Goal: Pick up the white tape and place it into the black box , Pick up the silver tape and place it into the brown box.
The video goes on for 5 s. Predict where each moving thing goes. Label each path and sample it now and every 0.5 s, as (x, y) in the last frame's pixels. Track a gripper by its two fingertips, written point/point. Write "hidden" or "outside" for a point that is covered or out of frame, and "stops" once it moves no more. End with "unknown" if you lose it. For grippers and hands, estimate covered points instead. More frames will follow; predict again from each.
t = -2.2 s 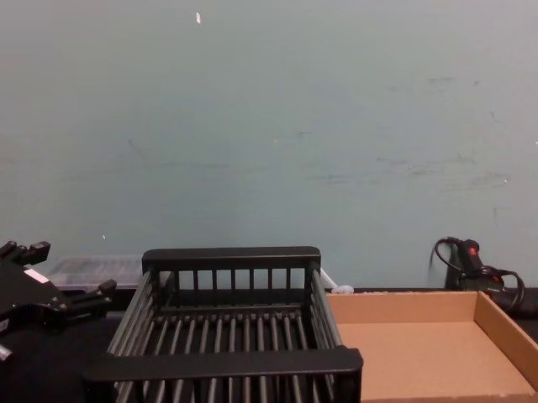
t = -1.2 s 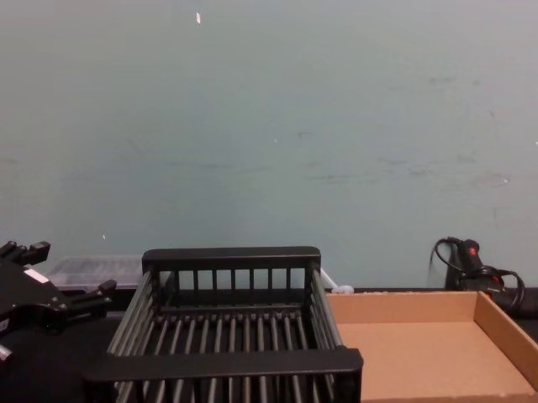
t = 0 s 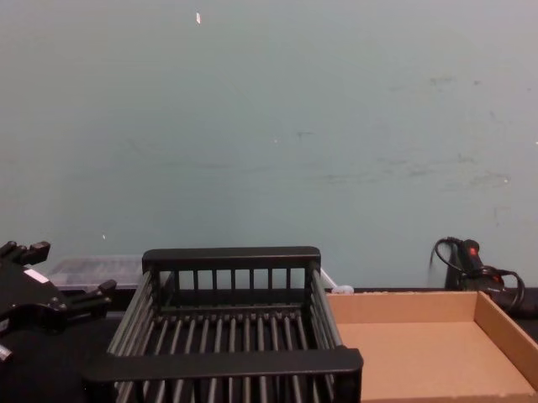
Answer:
white tape roll: hidden hidden hidden (520, 375) (470, 316) (390, 282) (328, 272) (293, 276) (286, 291) (283, 308) (265, 375)
right gripper: outside outside outside outside (488, 291)/(497, 286) (408, 256)/(416, 251) (346, 246)/(354, 241) (312, 250)/(319, 245) (303, 255)/(313, 249) (299, 259)/(313, 251) (288, 266)/(322, 244)

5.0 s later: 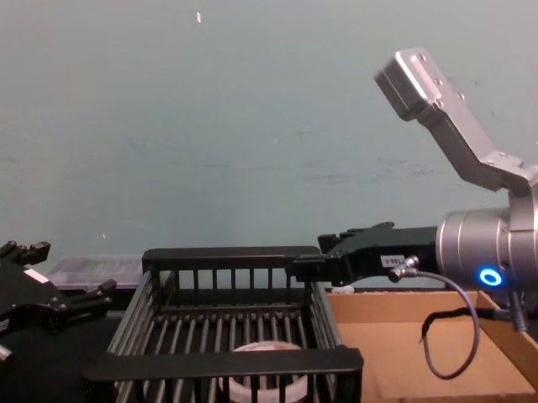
right gripper: (288, 266)/(322, 244) (286, 267)/(333, 239) (291, 264)/(345, 234) (349, 281)/(399, 249) (400, 338)/(443, 309) (414, 378)/(452, 366) (398, 401)/(437, 395) outside outside outside outside

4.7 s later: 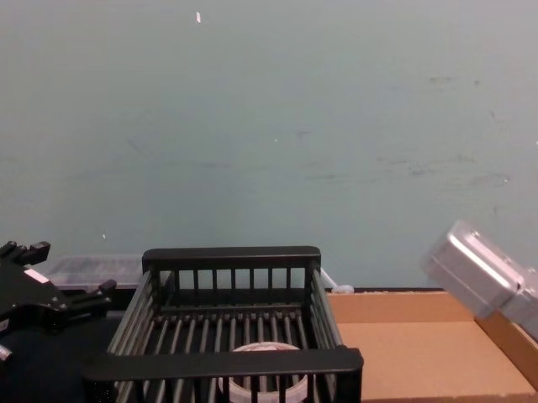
silver tape roll: hidden hidden hidden hidden hidden hidden (403, 401) (435, 361) (451, 338) (458, 326) (456, 335)
right gripper: outside outside outside outside outside outside (402, 401)/(414, 395) (433, 345)/(445, 338) (451, 319)/(463, 313) (460, 308)/(473, 303) (457, 309)/(474, 302)

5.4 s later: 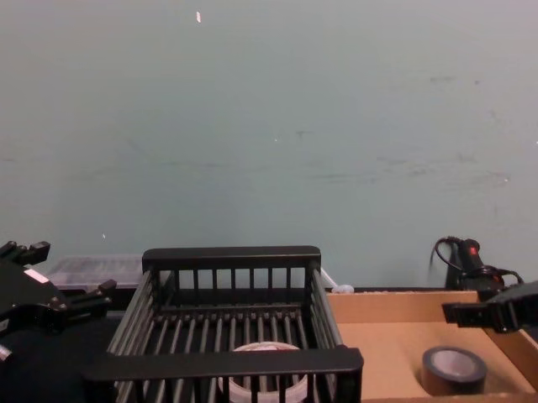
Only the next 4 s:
right gripper: (446, 313)/(482, 299) (450, 302)/(496, 282) (455, 292)/(511, 265) (468, 294)/(521, 270) (482, 300)/(530, 280) (493, 305)/(536, 289) stops

